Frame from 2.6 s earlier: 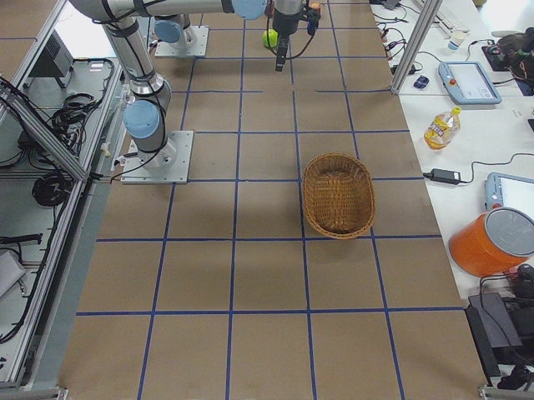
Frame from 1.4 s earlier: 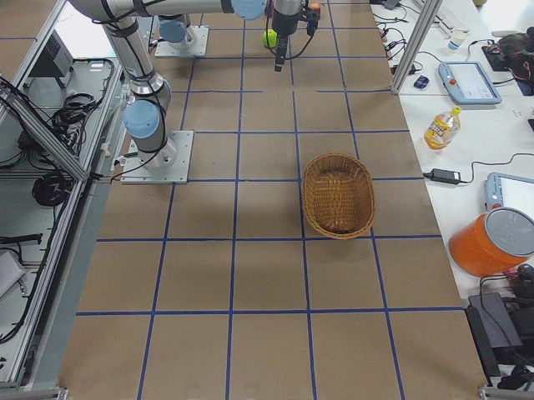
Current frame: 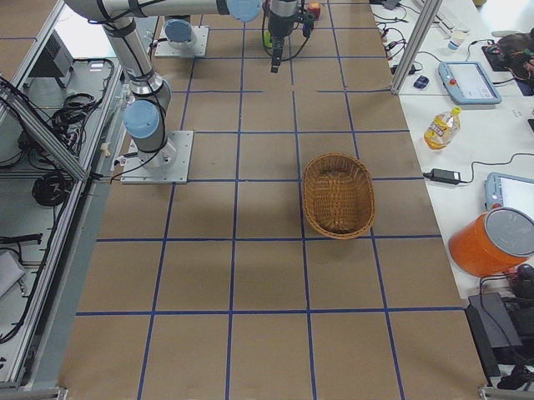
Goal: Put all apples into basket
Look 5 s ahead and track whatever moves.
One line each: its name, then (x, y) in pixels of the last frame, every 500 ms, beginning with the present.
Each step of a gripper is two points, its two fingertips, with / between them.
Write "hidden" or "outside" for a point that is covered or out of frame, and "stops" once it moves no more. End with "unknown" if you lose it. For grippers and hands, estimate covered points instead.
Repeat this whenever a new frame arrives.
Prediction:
green apple: (270, 38) (272, 38) (281, 47) (286, 59) (288, 72) (289, 85) stops
robot's left gripper: (273, 32)/(272, 42) (272, 35)/(271, 44) (284, 38)/(286, 46) (288, 63)/(293, 73) (289, 81)/(294, 91) (296, 57)/(301, 68) (296, 16)/(297, 25) (287, 1)/(285, 10) outside/(274, 2) outside/(264, 3) (273, 4)/(264, 9)
robot's right gripper: (276, 55)/(274, 72) (276, 55)/(274, 72) (274, 61)/(273, 76) (277, 60)/(276, 76) (281, 63)/(280, 79) (289, 66)/(288, 82) (297, 63)/(294, 79) (294, 63)/(291, 77) (294, 73)/(291, 86) (293, 80)/(290, 93) (291, 81)/(288, 94)

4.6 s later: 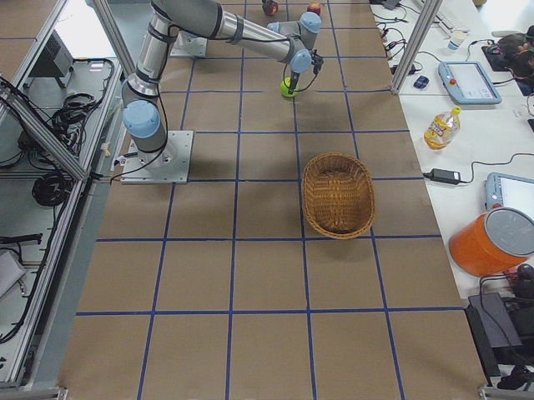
green apple: (290, 88) (290, 88) (299, 81) (315, 114) (330, 159) (333, 199) (332, 212) (332, 214) stops
dark purple-red apple: (270, 8) (270, 8) (272, 6) (279, 22) (287, 43) (289, 65) (289, 78) (289, 81) (289, 84) stops
robot's left gripper: outside/(263, 5) (274, 5)/(265, 10) (275, 6)/(268, 12) (282, 14)/(277, 21) (288, 38)/(286, 46) (287, 62)/(289, 71) (287, 75)/(290, 84) (288, 75)/(291, 86) (299, 47)/(303, 57) (309, 13)/(310, 22) outside/(309, 4)
robot's right gripper: (292, 80)/(289, 93) (291, 81)/(289, 93) (299, 74)/(297, 86) (324, 95)/(322, 110) (330, 148)/(334, 165) (334, 192)/(340, 210) (330, 206)/(336, 223) (334, 203)/(341, 223) (334, 155)/(340, 173) (320, 87)/(324, 103) (299, 65)/(301, 80)

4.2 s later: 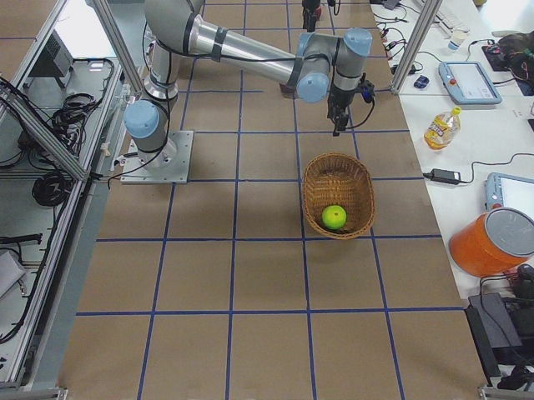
dark purple-red apple: (289, 86) (289, 86) (289, 86) (289, 86) (291, 84) (293, 83) (301, 86) (322, 101) (335, 153) (336, 182) (334, 190)
red-yellow apple: (314, 12) hidden hidden hidden hidden hidden hidden (311, 10) (306, 29) (296, 59) (292, 74)
robot's left gripper: (304, 30)/(308, 40) (309, 4)/(309, 13) outside/(311, 1) outside/(319, 4) (321, 4)/(318, 13) (316, 7)/(314, 16) (316, 9)/(314, 17) (312, 11)/(310, 17) (306, 26)/(308, 34) (295, 57)/(299, 67) (289, 76)/(291, 86)
robot's right gripper: (330, 121)/(336, 138) (310, 71)/(313, 87) (294, 66)/(295, 80) (288, 71)/(289, 85) (289, 75)/(289, 88) (291, 78)/(291, 91) (303, 76)/(303, 88) (331, 101)/(330, 114) (339, 147)/(341, 161) (340, 178)/(342, 194) (333, 187)/(336, 202)

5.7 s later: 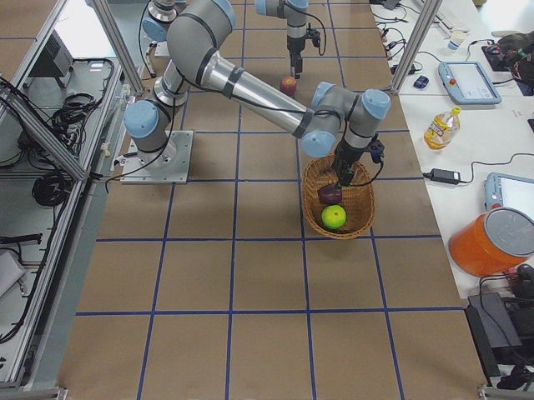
red-yellow apple: (288, 87) (288, 87) (288, 87) (288, 87) (288, 87) (288, 87) (288, 87) (293, 86) (317, 88) (329, 129) (337, 164)
robot's left gripper: (294, 66)/(297, 78) (287, 36)/(289, 47) (279, 1)/(281, 11) outside stops
robot's right gripper: (334, 170)/(337, 189) (330, 114)/(332, 132) (314, 74)/(313, 88) (302, 68)/(300, 81) (295, 72)/(294, 86) (291, 79)/(289, 92) (288, 82)/(285, 94) (294, 78)/(292, 90) (326, 86)/(322, 98) (337, 130)/(337, 145) (337, 162)/(338, 177)

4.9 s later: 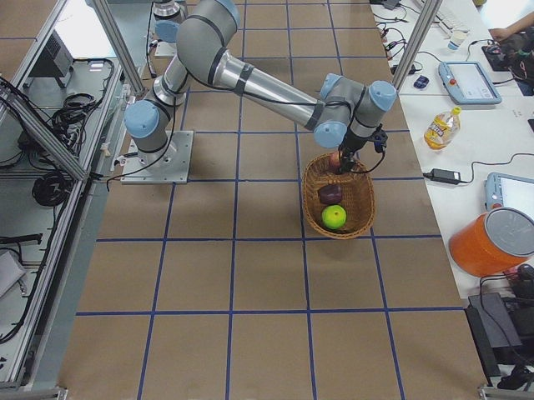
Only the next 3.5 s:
red-yellow apple: (338, 162) (333, 172) (333, 175) stops
robot's right gripper: (337, 158)/(338, 173) (331, 168)/(332, 183) (330, 164)/(332, 183) (328, 139)/(330, 159) (310, 89)/(310, 107) (284, 64)/(281, 80) (278, 58)/(275, 73) (279, 58)/(277, 74)

